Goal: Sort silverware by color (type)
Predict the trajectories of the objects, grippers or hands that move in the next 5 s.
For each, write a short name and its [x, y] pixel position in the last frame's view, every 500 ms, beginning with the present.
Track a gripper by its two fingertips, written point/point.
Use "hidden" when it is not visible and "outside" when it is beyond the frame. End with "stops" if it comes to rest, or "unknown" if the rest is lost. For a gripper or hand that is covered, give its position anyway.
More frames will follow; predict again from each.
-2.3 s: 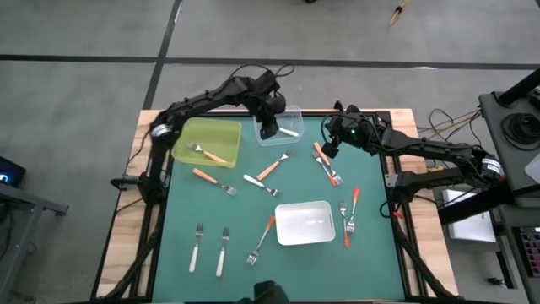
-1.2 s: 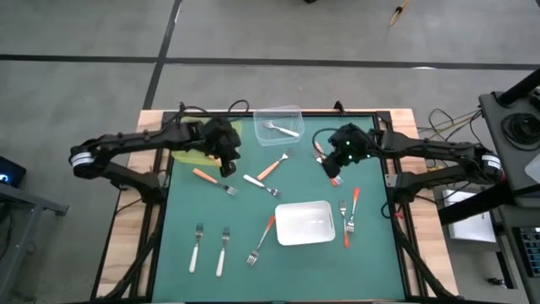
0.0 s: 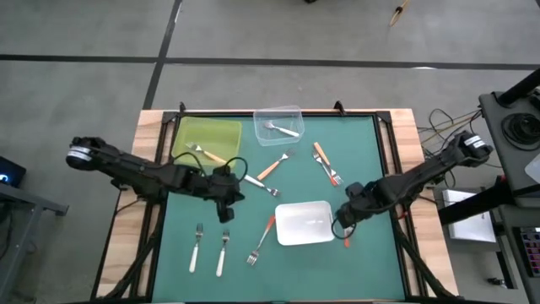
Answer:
red-handled fork: [344, 225] [344, 225] [344, 225] [344, 225] [344, 225] [344, 225] [348, 222] [349, 215] [345, 199] [327, 192] [318, 192]
robot's left gripper: [244, 198]/[244, 198] [250, 191]/[250, 191] [251, 191]/[251, 191] [252, 191]/[252, 191] [252, 191]/[252, 191] [252, 191]/[252, 191] [254, 191]/[254, 191] [255, 190]/[255, 190] [256, 190]/[256, 190] [258, 188]/[258, 188] [258, 184]/[258, 184]
robot's right gripper: [354, 217]/[354, 217] [350, 222]/[350, 222] [349, 220]/[349, 220] [345, 219]/[350, 216] [343, 220]/[350, 217] [342, 220]/[347, 217] [344, 217]/[344, 217] [346, 209]/[346, 209] [343, 193]/[343, 193] [325, 182]/[325, 182] [315, 189]/[315, 189]

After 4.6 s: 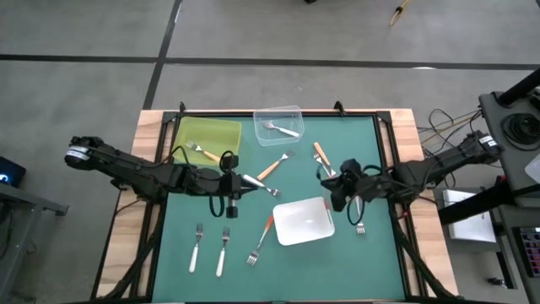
red-handled fork: [323, 191] [317, 193] [318, 199] [318, 206] [311, 211] [307, 217] [309, 217] [311, 217] [308, 220] stops
robot's left gripper: [258, 188]/[258, 188] [259, 183]/[259, 183] [259, 183]/[259, 183] [259, 183]/[259, 183] [259, 183]/[259, 183] [259, 182]/[259, 182] [259, 182]/[259, 182] [259, 182]/[259, 182] [259, 182]/[259, 182] [259, 183]/[259, 183] [247, 190]/[247, 190]
robot's right gripper: [321, 183]/[321, 183] [313, 193]/[313, 193] [311, 195]/[311, 195] [316, 206]/[316, 205] [301, 217]/[301, 216] [301, 220]/[301, 220] [306, 218]/[306, 218] [304, 219]/[304, 218] [304, 218]/[304, 218] [304, 220]/[303, 216] [303, 210]/[301, 206]

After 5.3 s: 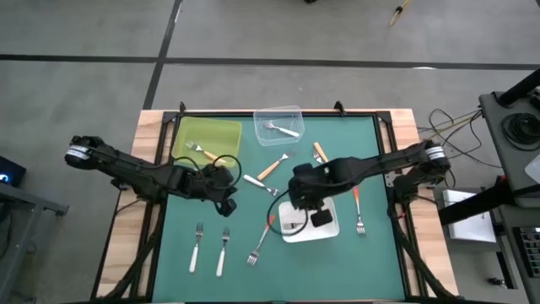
wooden-handled fork: hidden hidden [214, 182] [214, 182] [214, 182] hidden hidden hidden hidden [250, 147] [259, 145]
robot's left gripper: [236, 190]/[236, 190] [222, 186]/[222, 186] [219, 188]/[219, 188] [219, 185]/[219, 185] [217, 179]/[217, 185] [217, 178]/[216, 185] [217, 181]/[216, 186] [216, 184]/[216, 185] [241, 167]/[241, 168] [256, 139]/[257, 140] [261, 136]/[262, 136]
robot's right gripper: [303, 202]/[301, 198] [294, 178]/[293, 175] [293, 162]/[293, 158] [292, 153]/[292, 149] [294, 155]/[294, 152] [294, 155]/[294, 152] [294, 155]/[294, 152] [294, 155]/[294, 152] [291, 152]/[292, 149] [273, 138]/[274, 135] [271, 135]/[275, 128]

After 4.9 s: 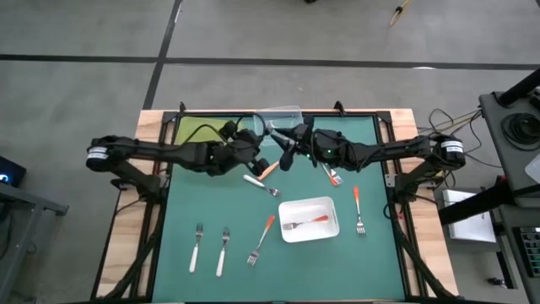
wooden-handled fork: [258, 145] [261, 144] [264, 145] [265, 146] [281, 171] [292, 174] stops
robot's left gripper: [261, 137]/[261, 137] [265, 136]/[265, 137] [269, 141]/[269, 142] [269, 141]/[270, 142] [264, 142]/[265, 143] [260, 161]/[260, 163] [280, 170]/[280, 172] [285, 171]/[286, 174] [287, 171]/[288, 179] stops
robot's right gripper: [272, 134]/[275, 129] [269, 132]/[275, 123] [267, 132]/[271, 126] [267, 130]/[267, 129] [273, 131]/[273, 130] [290, 140]/[290, 139] [305, 152]/[305, 152] [299, 150]/[299, 150] [299, 141]/[299, 141] [302, 135]/[302, 135] [302, 136]/[302, 136]

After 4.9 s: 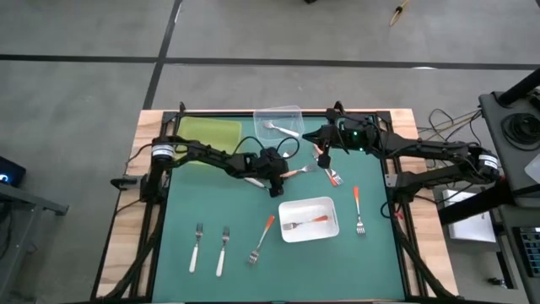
wooden-handled fork: [292, 173] [289, 169] [280, 160] [251, 136] [246, 125] [252, 130] [256, 130] [259, 134] [261, 134] [261, 135] [275, 139]
robot's left gripper: [286, 171]/[287, 178] [285, 174]/[286, 176] [279, 159]/[280, 161] [242, 134]/[244, 135] [241, 134]/[243, 136] [249, 138]/[251, 139] [250, 137]/[252, 139] [256, 140]/[258, 141] stops
robot's right gripper: [302, 136]/[302, 136] [302, 136]/[302, 136] [302, 134]/[302, 134] [296, 132]/[296, 132] [278, 125]/[278, 125] [272, 121]/[273, 117] [266, 120]/[268, 113] [264, 116]/[267, 109] [265, 114]/[266, 112] [266, 114]/[266, 114] [269, 117]/[269, 117]

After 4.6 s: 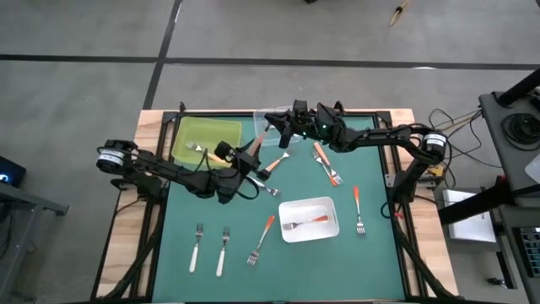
wooden-handled fork: [262, 135] [278, 141] [294, 146] [292, 154] [291, 156] [290, 157] [288, 155] [287, 153] [274, 145] [259, 135] [234, 121]
robot's left gripper: [254, 139]/[259, 142] [253, 141]/[260, 146] [269, 162]/[271, 171] [270, 158]/[273, 171] [282, 147]/[287, 160] [289, 146]/[293, 159] [291, 148]/[292, 152] [291, 150]/[291, 150] [288, 145]/[288, 145] [272, 132]/[272, 132] [230, 111]/[230, 111]
robot's right gripper: [266, 115]/[266, 115] [272, 117]/[272, 117] [285, 130]/[285, 130] [281, 144]/[281, 144] [280, 147]/[280, 147] [279, 147]/[279, 147] [279, 148]/[279, 148] [278, 148]/[278, 147] [277, 145]/[277, 134] [276, 120]/[280, 109] [269, 126]/[273, 115]

